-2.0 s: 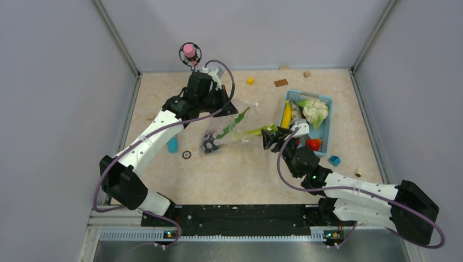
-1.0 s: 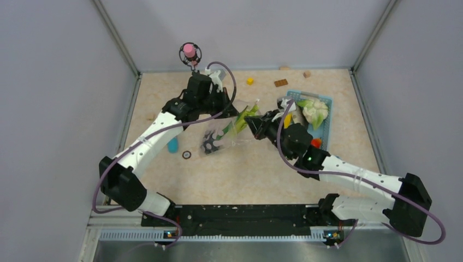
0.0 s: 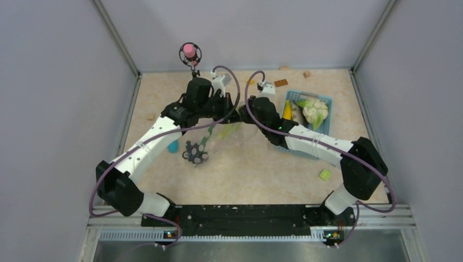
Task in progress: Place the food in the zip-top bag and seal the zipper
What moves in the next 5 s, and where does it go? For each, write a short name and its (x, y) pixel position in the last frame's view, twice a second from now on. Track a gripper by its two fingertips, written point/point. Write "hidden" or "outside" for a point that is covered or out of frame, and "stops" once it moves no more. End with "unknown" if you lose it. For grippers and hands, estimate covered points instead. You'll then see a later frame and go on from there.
clear zip-top bag: (218, 135) (219, 138) (223, 136) (224, 136) (224, 136) (224, 136) (225, 135) (228, 133) (238, 122) (242, 118) (229, 119)
green celery stalk: (232, 126) (235, 126) (240, 124) (243, 124) (244, 124) (244, 124) (243, 123) (243, 121) (245, 104) (244, 100) (234, 103)
dark grape bunch: (195, 153) (196, 160) (197, 159) (197, 159) (197, 159) (197, 158) (199, 157) (205, 156) (230, 151) (239, 148) (215, 147)
thin green chili pepper: (208, 135) (208, 138) (213, 136) (213, 135) (213, 135) (214, 135) (215, 135) (216, 134) (231, 134) (238, 137) (219, 129)
robot's left gripper: (242, 119)/(242, 119) (237, 116)/(237, 116) (236, 115)/(236, 115) (236, 115)/(236, 115) (236, 115)/(236, 115) (236, 115)/(236, 115) (236, 115)/(236, 115) (234, 113)/(234, 113) (233, 107)/(233, 107) (229, 104)/(229, 104) (223, 100)/(223, 100)
robot's right gripper: (241, 110)/(241, 110) (234, 116)/(241, 114) (245, 118)/(262, 112) (261, 125)/(276, 123) (260, 127)/(274, 129) (259, 125)/(270, 128) (256, 129)/(262, 130) (255, 123)/(255, 123) (251, 105)/(251, 105) (249, 106)/(249, 106) (246, 113)/(246, 113)

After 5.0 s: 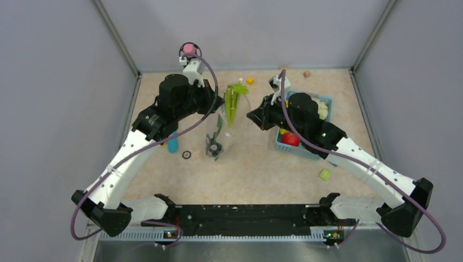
clear zip-top bag: (228, 119) (240, 129) (240, 128) (240, 128) (240, 128) (239, 128) (237, 129) (234, 131) (233, 133) (235, 130) (238, 124)
green celery stalk: (233, 103) (253, 110) (253, 109) (252, 110) (251, 110) (249, 111) (248, 112) (248, 118) (248, 124) (247, 121) (246, 112)
dark grape bunch: (213, 147) (222, 152) (222, 152) (221, 152) (221, 152) (221, 152) (221, 152) (222, 154) (223, 156) (227, 154) (230, 151)
thin green chili pepper: (218, 129) (231, 133) (230, 132) (230, 132) (230, 131) (230, 130) (230, 129) (231, 130) (233, 132) (233, 131) (233, 127)
robot's left gripper: (223, 100)/(223, 100) (240, 115)/(240, 115) (243, 113)/(243, 113) (243, 112)/(243, 112) (242, 111)/(242, 111) (242, 111)/(242, 111) (244, 111)/(244, 111) (246, 111)/(246, 111) (244, 114)/(244, 114) (240, 109)/(240, 109) (242, 109)/(242, 109)
robot's right gripper: (247, 114)/(247, 114) (263, 124)/(264, 123) (268, 110)/(281, 108) (261, 97)/(272, 95) (258, 97)/(263, 95) (257, 96)/(257, 96) (246, 101)/(247, 101) (243, 109)/(244, 109) (244, 116)/(245, 116) (245, 120)/(255, 118) (249, 111)/(264, 106)

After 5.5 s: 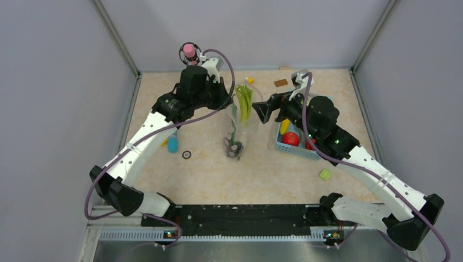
clear zip-top bag: (242, 119) (229, 115) (229, 123) (229, 124) (229, 123) (228, 125) (227, 126) (223, 126) (228, 129) stops
green celery stalk: (245, 103) (238, 103) (245, 116) (245, 118) (242, 117) (239, 117) (236, 117) (233, 120) (239, 120) (242, 113) (240, 110)
dark grape bunch: (233, 147) (208, 133) (198, 133) (199, 132) (199, 132) (200, 135) (202, 137) (198, 139) (207, 148) (208, 155) (208, 156)
thin green chili pepper: (234, 122) (215, 119) (211, 124) (212, 124) (212, 123) (213, 124) (215, 125) (211, 126) (220, 130) stops
round red apple: (290, 139) (290, 139) (291, 139) (292, 138) (291, 132) (269, 128) (248, 125) (242, 127) (242, 133) (229, 142) (227, 143)
robot's left gripper: (232, 100)/(232, 100) (216, 98)/(216, 98) (239, 117)/(239, 117) (241, 116)/(241, 116) (239, 113)/(239, 113) (238, 112)/(238, 112) (239, 113)/(239, 113) (236, 114)/(236, 114) (237, 113)/(237, 113) (231, 109)/(231, 109) (228, 107)/(228, 107)
robot's right gripper: (254, 103)/(274, 95) (284, 104)/(304, 109) (286, 128)/(305, 134) (283, 139)/(298, 144) (291, 122)/(304, 126) (249, 128)/(260, 123) (239, 122)/(252, 120) (233, 127)/(247, 125) (234, 128)/(251, 121) (244, 116)/(262, 109) (287, 113)/(306, 117)

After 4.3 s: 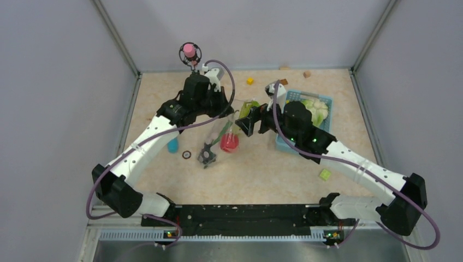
yellow banana: hidden (287, 117) (287, 117) (286, 118) (288, 118) (294, 117) (293, 114) (272, 106) (263, 102) (251, 114) (241, 122)
robot's right gripper: (236, 121)/(253, 112) (263, 114)/(283, 111) (287, 122)/(304, 126) (284, 123)/(295, 128) (284, 122)/(290, 126) (289, 124)/(294, 127) (294, 120)/(300, 120) (276, 106)/(282, 100) (267, 100)/(267, 94) (253, 115)/(250, 108) (247, 117)/(245, 100)

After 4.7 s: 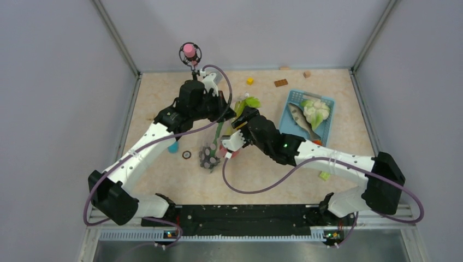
clear zip-top bag: (229, 130) (229, 129) (230, 128) (230, 127) (232, 121) (236, 103) (223, 111) (220, 121) (225, 128) stops
green celery stalk: (240, 114) (239, 112) (238, 110) (237, 108) (237, 104) (239, 88) (227, 96) (228, 108) (237, 117) stops
dark grape bunch: (209, 157) (211, 156) (212, 155) (213, 155) (220, 148) (240, 125) (213, 134) (198, 139) stops
thin green chili pepper: (218, 132) (218, 132) (218, 132) (218, 132) (222, 127) (237, 111) (216, 118) (209, 124) (215, 128) stops
round red apple: (229, 149) (229, 147) (230, 145) (229, 144) (232, 138) (240, 121) (218, 127) (210, 135) (214, 143) stops
yellow banana: (242, 121) (239, 123) (236, 124) (235, 124) (236, 119) (236, 101) (223, 113) (223, 125) (230, 130) stops
robot's left gripper: (236, 114)/(236, 114) (234, 113)/(234, 113) (229, 110)/(229, 110) (228, 110)/(228, 110) (223, 107)/(223, 107) (215, 97)/(215, 97) (216, 96)/(216, 96) (216, 99)/(216, 99) (233, 111)/(233, 111) stops
robot's right gripper: (249, 119)/(245, 107) (247, 109)/(258, 87) (256, 106)/(275, 101) (248, 114)/(259, 113) (252, 105)/(252, 105) (250, 91)/(250, 91) (243, 99)/(243, 99) (248, 124)/(248, 124) (261, 123)/(280, 120) (297, 125)/(318, 131) (300, 138)/(319, 144)

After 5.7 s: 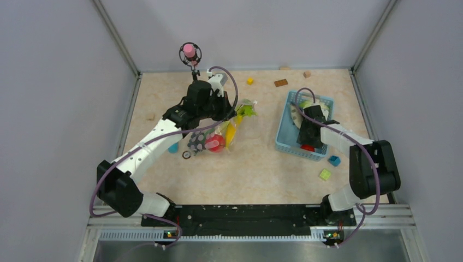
small red pepper: (308, 145) (308, 139) (301, 129) (275, 134) (249, 138) (231, 142) stops
robot's right gripper: (302, 143)/(313, 146) (306, 129)/(313, 131) (299, 117)/(305, 119) (248, 112)/(253, 110) (236, 123)/(250, 117) (255, 112)/(274, 108) (287, 119)/(307, 124) (286, 128)/(303, 134) (290, 127)/(299, 131) (297, 124)/(302, 126) (272, 134)/(275, 133)

